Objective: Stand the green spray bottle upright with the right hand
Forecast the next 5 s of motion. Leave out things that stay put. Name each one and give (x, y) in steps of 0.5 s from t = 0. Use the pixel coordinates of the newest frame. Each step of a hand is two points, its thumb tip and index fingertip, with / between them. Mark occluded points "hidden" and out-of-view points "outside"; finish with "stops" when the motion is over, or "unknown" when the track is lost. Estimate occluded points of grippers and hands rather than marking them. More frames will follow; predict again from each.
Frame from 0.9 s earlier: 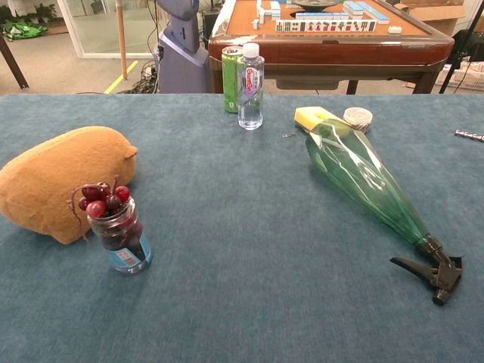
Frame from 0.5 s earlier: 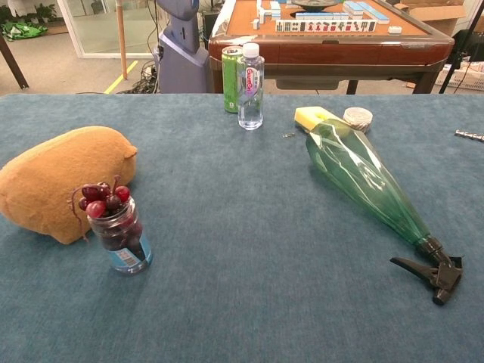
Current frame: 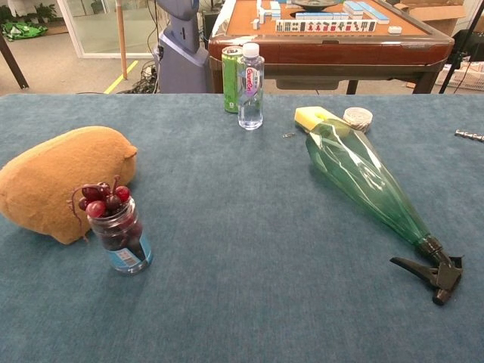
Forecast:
green spray bottle: (372, 189) (372, 189) (372, 189) (338, 194) (323, 193) (319, 193) (321, 198) (343, 204) (377, 203) stops
right robot hand: outside (482, 184)/(468, 162) (476, 199)/(435, 179) (427, 216)/(373, 196) (380, 175)/(324, 158) (286, 154)/(235, 145) (247, 156)/(206, 153) (292, 147)/(254, 145) (362, 140)/(323, 140) (372, 162)/(310, 107) (399, 218)/(310, 174)

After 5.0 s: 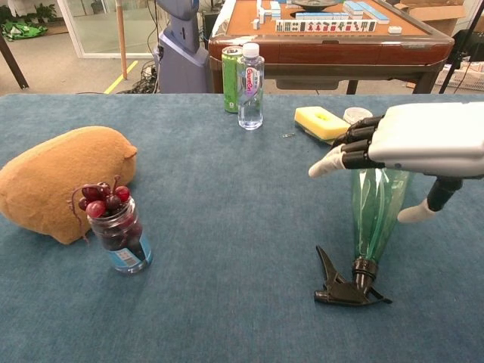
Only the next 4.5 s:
green spray bottle: (377, 203) (377, 203) (374, 198) (366, 168) (370, 122) (372, 126) (378, 126) (382, 124) stops
right robot hand: (399, 218)/(310, 174) (396, 237)/(317, 210) (387, 239)/(336, 224) (365, 194)/(334, 175) (363, 129)/(342, 107) (372, 106)/(351, 98) (383, 106)/(354, 94) (401, 109)/(374, 71) (430, 119)/(414, 57) outside

